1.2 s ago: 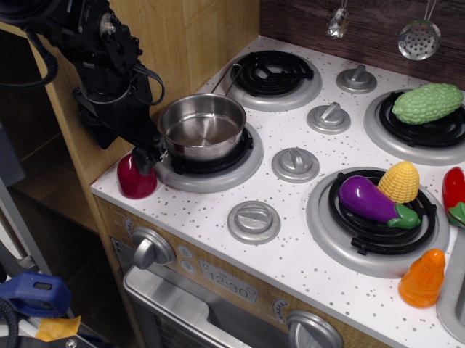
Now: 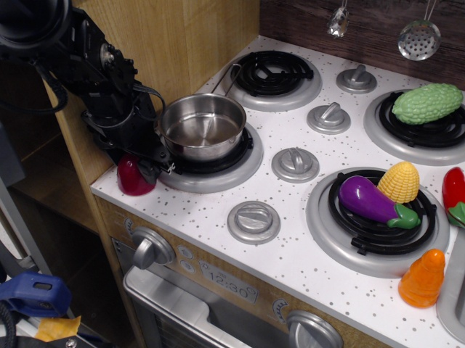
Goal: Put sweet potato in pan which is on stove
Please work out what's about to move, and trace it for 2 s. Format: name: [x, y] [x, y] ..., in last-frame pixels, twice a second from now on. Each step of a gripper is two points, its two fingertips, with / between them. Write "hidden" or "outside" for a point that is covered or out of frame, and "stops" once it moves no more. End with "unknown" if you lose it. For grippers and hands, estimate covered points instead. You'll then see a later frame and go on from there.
dark red toy sweet potato: [136, 175] [135, 148] [145, 125] [170, 109] [193, 112]
black robot gripper: [151, 181]/[119, 162] [153, 157]/[120, 137] [163, 134]/[131, 114] [187, 117]/[157, 98] [215, 119]/[180, 98]

